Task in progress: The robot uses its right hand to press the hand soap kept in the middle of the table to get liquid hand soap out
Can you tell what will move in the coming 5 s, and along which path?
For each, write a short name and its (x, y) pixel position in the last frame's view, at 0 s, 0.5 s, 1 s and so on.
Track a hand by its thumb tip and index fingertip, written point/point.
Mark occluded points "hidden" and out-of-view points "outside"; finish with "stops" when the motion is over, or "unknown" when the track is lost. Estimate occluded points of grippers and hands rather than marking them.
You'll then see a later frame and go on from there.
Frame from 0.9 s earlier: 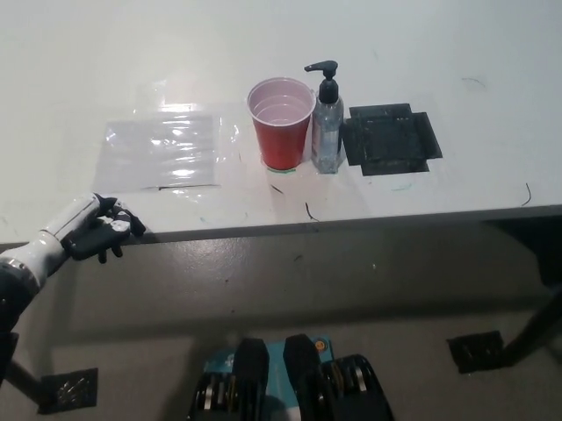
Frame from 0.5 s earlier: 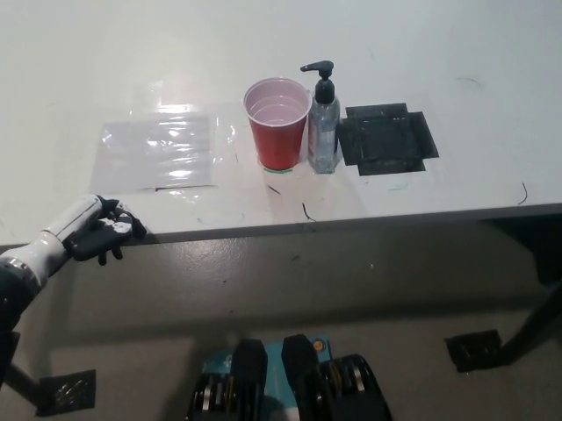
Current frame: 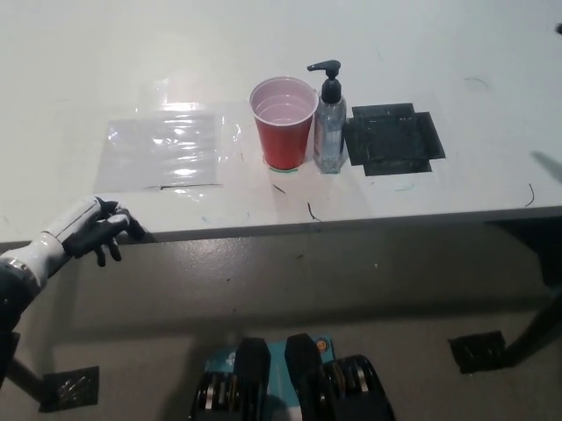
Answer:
left robot hand: (127, 222)/(141, 235) (125, 214)/(143, 236) (125, 209)/(145, 236) (129, 207)/(147, 235) (132, 204)/(150, 234) (135, 201)/(153, 231) (138, 198)/(156, 228) (140, 192)/(158, 222) (138, 189)/(155, 219) (136, 186)/(153, 217) (134, 170)/(151, 200)
right robot hand: (556, 29)/(560, 0) (446, 39)/(466, 0) (361, 52)/(363, 0) (315, 78)/(304, 2) (304, 104)/(285, 10) (301, 131)/(275, 29) (313, 148)/(279, 53) (319, 153)/(279, 64) (317, 156)/(276, 67) (311, 157)/(281, 64) (311, 153)/(281, 62)

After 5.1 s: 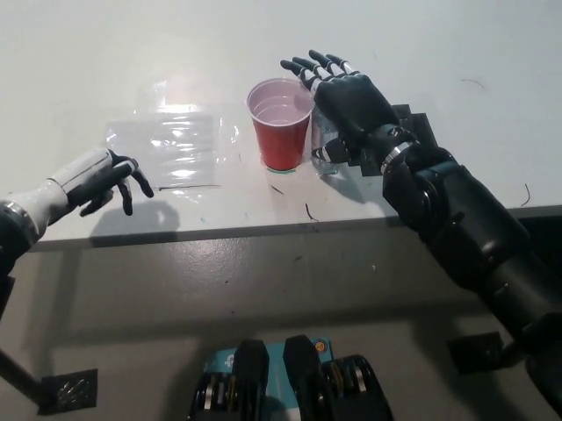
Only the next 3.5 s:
left robot hand: (133, 166)/(151, 196) (130, 158)/(147, 188) (128, 159)/(145, 190) (128, 181)/(144, 212) (125, 204)/(141, 233) (121, 214)/(136, 243) (119, 219)/(135, 248) (116, 220)/(133, 249)
right robot hand: (312, 153)/(281, 62) (312, 151)/(282, 62) (314, 153)/(285, 63) (333, 119)/(286, 26) (344, 67)/(316, 0) (423, 57)/(436, 0) (513, 165)/(544, 105) (538, 256)/(560, 226)

